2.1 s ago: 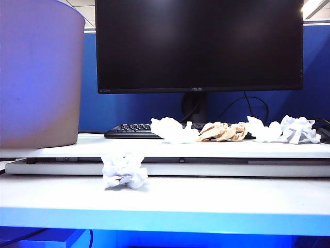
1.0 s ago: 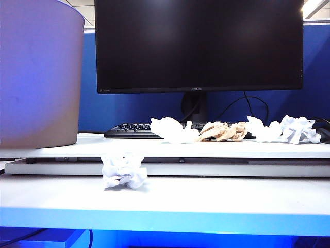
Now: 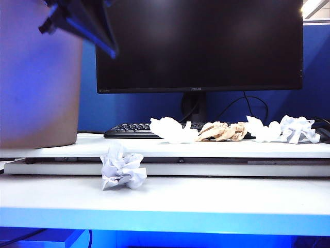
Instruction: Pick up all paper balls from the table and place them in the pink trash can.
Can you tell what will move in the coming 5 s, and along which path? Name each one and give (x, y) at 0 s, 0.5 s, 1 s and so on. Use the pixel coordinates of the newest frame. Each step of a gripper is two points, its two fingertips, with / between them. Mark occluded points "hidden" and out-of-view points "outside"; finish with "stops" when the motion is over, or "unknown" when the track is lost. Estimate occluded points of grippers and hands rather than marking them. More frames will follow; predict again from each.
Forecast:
white paper ball: (124, 167) (124, 167) (125, 167) (135, 170) (136, 57) hidden hidden hidden hidden hidden hidden
white paper ball: (174, 131) (174, 131) (174, 131) (174, 131) (174, 131) (174, 131) (174, 131) (174, 131) (174, 130) (160, 96) (120, 1)
robot's left gripper: (115, 52)/(117, 51) (99, 136)/(131, 134) (111, 163)/(150, 163) (138, 165)/(140, 165) (141, 72)/(143, 71) outside outside (147, 65)/(174, 53) (151, 133)/(178, 130) (167, 118)/(169, 118) outside

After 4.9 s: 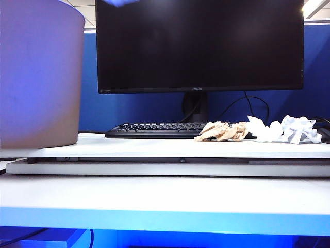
brown paper ball: (222, 132) (222, 132) (222, 132) (222, 132) (222, 132) (220, 131) (214, 131) hidden hidden hidden hidden
robot's left gripper: outside outside outside (206, 102)/(228, 97) (210, 115)/(233, 117) (215, 123)/(234, 125) (220, 110)/(222, 110) outside outside outside (235, 106)/(263, 98)

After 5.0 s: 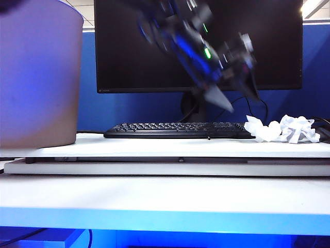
white paper ball: (264, 130) (264, 130) (269, 131) (257, 106) hidden hidden hidden hidden hidden hidden hidden
white paper ball: (299, 130) (299, 130) (299, 130) (299, 130) (299, 130) (299, 130) (299, 130) (299, 130) (298, 130) (296, 128) (293, 127)
robot's left gripper: (234, 104)/(262, 95) (250, 115)/(278, 106) (261, 123)/(268, 121) (237, 70)/(239, 69) outside outside outside (256, 91)/(285, 69) (279, 108)/(312, 94) (284, 122)/(318, 111) (299, 120)/(301, 119)

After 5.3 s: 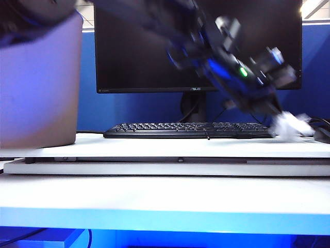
robot's left gripper: (288, 114)/(289, 113) (208, 20)/(209, 19) outside outside outside outside outside outside outside outside (12, 14)/(14, 12)

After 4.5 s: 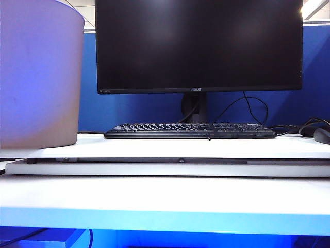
robot's left gripper: outside (13, 11)/(14, 9) (12, 41)/(14, 39) (5, 55)/(7, 54) outside outside outside stops

